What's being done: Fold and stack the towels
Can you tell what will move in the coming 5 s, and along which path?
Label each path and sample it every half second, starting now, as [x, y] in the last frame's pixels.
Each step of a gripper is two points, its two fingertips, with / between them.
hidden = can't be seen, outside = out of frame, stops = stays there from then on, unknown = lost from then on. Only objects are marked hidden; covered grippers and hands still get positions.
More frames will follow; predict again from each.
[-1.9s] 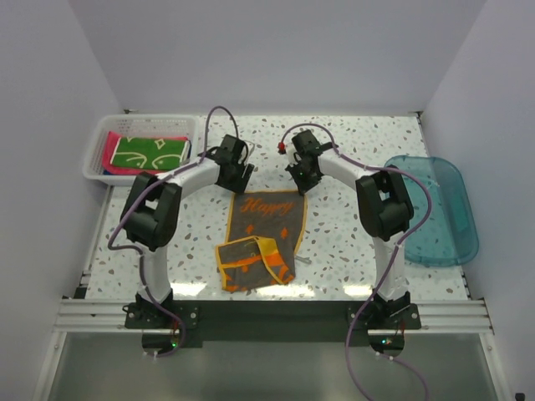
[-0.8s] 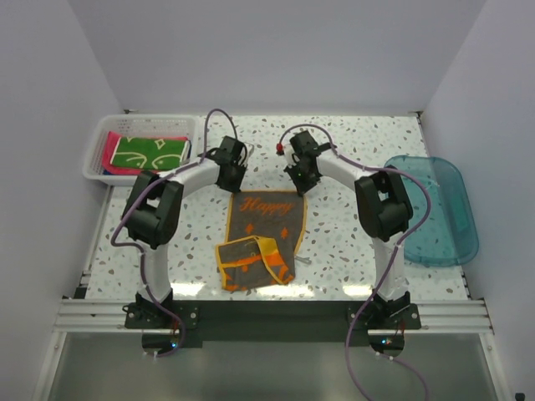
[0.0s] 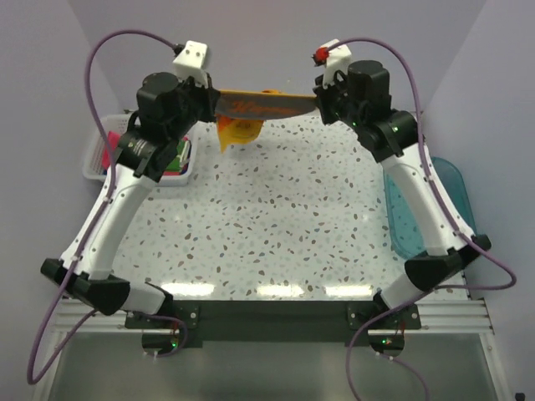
orange and grey giraffe towel: [259, 110] [265, 165] [268, 197] [268, 199] [269, 205] [270, 219] stops
robot's left gripper: [217, 91]/[217, 91] [206, 124]/[206, 124] [217, 110]/[217, 110] [225, 132]/[225, 132] [227, 147]/[227, 147] [228, 188]/[228, 188] [229, 192]/[229, 192] [230, 200]/[230, 200] [228, 202]/[228, 202] [230, 206]/[230, 206] [232, 231]/[232, 231]
robot's right gripper: [318, 99]/[318, 99] [327, 126]/[327, 126] [322, 112]/[322, 112] [299, 127]/[299, 127] [303, 151]/[303, 151] [308, 181]/[308, 181] [309, 183]/[309, 183] [311, 198]/[311, 198] [308, 207]/[308, 207] [311, 201]/[311, 201] [311, 221]/[311, 221]

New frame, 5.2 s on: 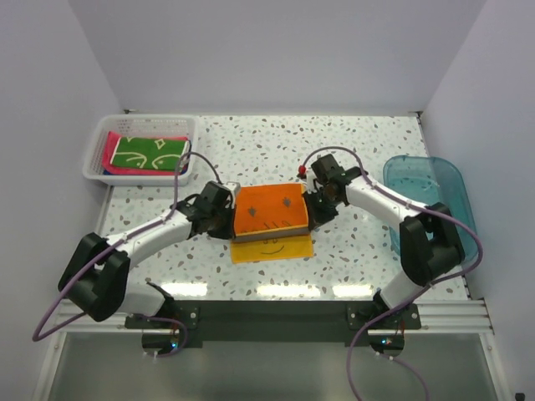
orange and grey giraffe towel: [271, 223] [270, 226] [270, 229] [270, 230] stops
robot's left gripper: [232, 235]/[232, 235] [232, 243]/[233, 243] [230, 238]/[231, 238] [229, 233]/[230, 233] [229, 240]/[230, 240] [228, 226]/[229, 226] [230, 251]/[231, 252] [218, 252]/[234, 254] [220, 254]/[234, 253] [225, 264]/[230, 263] [223, 264]/[233, 263]
robot's right gripper: [311, 228]/[311, 228] [310, 235]/[310, 235] [310, 234]/[310, 234] [311, 227]/[311, 227] [311, 234]/[311, 234] [313, 223]/[313, 223] [310, 247]/[310, 247] [305, 263]/[314, 259] [303, 251]/[307, 250] [303, 254]/[309, 253] [307, 249]/[313, 247]

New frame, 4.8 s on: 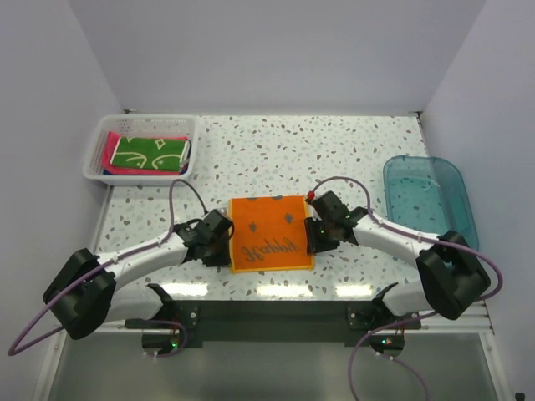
robot's left gripper: [224, 264]/[230, 263] [226, 266]/[239, 265] [232, 269]/[233, 268] [221, 255]/[231, 254] [228, 214]/[233, 213] [222, 205]/[232, 205] [213, 185]/[234, 194] [227, 184]/[242, 196] [230, 190]/[242, 203] [230, 198]/[238, 206] [231, 200]/[233, 202]
robot's right gripper: [307, 252]/[314, 250] [306, 248]/[313, 247] [310, 252]/[317, 250] [298, 219]/[304, 218] [290, 202]/[293, 202] [297, 199]/[301, 199] [295, 184]/[300, 178] [298, 197]/[301, 193] [300, 201]/[300, 200] stops

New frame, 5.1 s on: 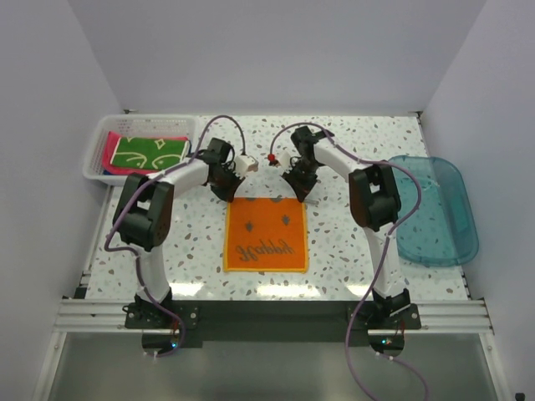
orange and grey giraffe towel: [266, 235] [271, 219] [272, 216] [272, 225] [273, 229] [273, 230] [273, 231] [273, 234] stops
robot's left gripper: [232, 201]/[232, 201] [234, 187]/[234, 187] [231, 189]/[231, 189] [233, 222]/[233, 222] [236, 235]/[236, 235] [234, 233]/[234, 233] [235, 236]/[235, 236] [231, 242]/[237, 243] [225, 238]/[239, 239] [226, 241]/[237, 240] [229, 244]/[239, 243]
robot's right gripper: [301, 200]/[301, 200] [302, 180]/[302, 180] [307, 183]/[307, 183] [310, 208]/[310, 208] [311, 222]/[311, 222] [311, 223]/[311, 223] [312, 228]/[312, 228] [311, 240]/[314, 239] [303, 256]/[310, 252] [306, 244]/[314, 242] [308, 245]/[314, 245]

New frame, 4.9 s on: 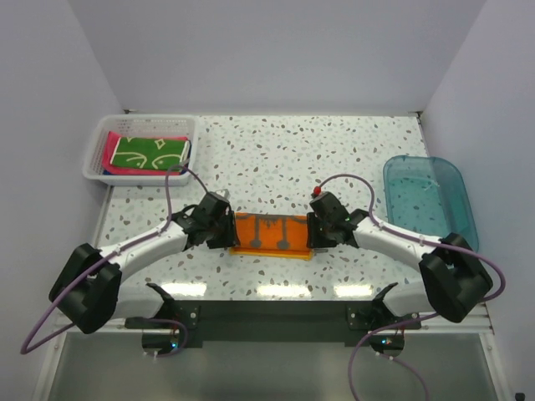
robot's left gripper: [229, 244]/[239, 243] [229, 243]/[240, 241] [231, 244]/[238, 242] [235, 240]/[235, 240] [234, 233]/[234, 233] [233, 250]/[233, 250] [221, 244]/[235, 241] [240, 240]/[247, 240] [235, 249]/[244, 249] [243, 218]/[253, 217] [243, 222]/[251, 221]
robot's right gripper: [308, 244]/[315, 244] [308, 244]/[312, 244] [309, 244]/[311, 244] [312, 239]/[312, 239] [313, 238]/[313, 238] [312, 252]/[312, 252] [306, 238]/[315, 237] [305, 251]/[309, 250] [307, 250]/[311, 250] [301, 223]/[305, 223] [304, 224]/[307, 224]

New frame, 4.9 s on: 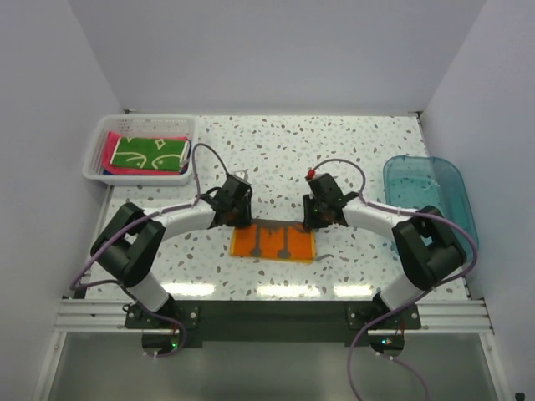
orange and grey giraffe towel: [273, 241] [273, 240] [273, 239] [273, 239] [273, 240] [274, 243] [274, 245] [272, 246] [271, 246] [247, 217] [203, 167]
robot's left gripper: [243, 222]/[252, 222] [218, 209]/[239, 205] [172, 211]/[199, 203] [158, 223]/[184, 210] [161, 224]/[186, 212] [179, 232]/[203, 220] [211, 240]/[231, 227] [229, 242]/[247, 229] [238, 239]/[242, 236] [231, 212]/[231, 212] [178, 142]/[178, 142]
robot's right gripper: [304, 226]/[308, 226] [298, 216]/[309, 212] [256, 247]/[273, 232] [234, 263]/[246, 249] [230, 258]/[238, 249] [241, 254]/[241, 254] [238, 253]/[238, 253] [238, 252]/[238, 252] [237, 250]/[237, 250] [239, 245]/[259, 231] [272, 248]/[295, 232]

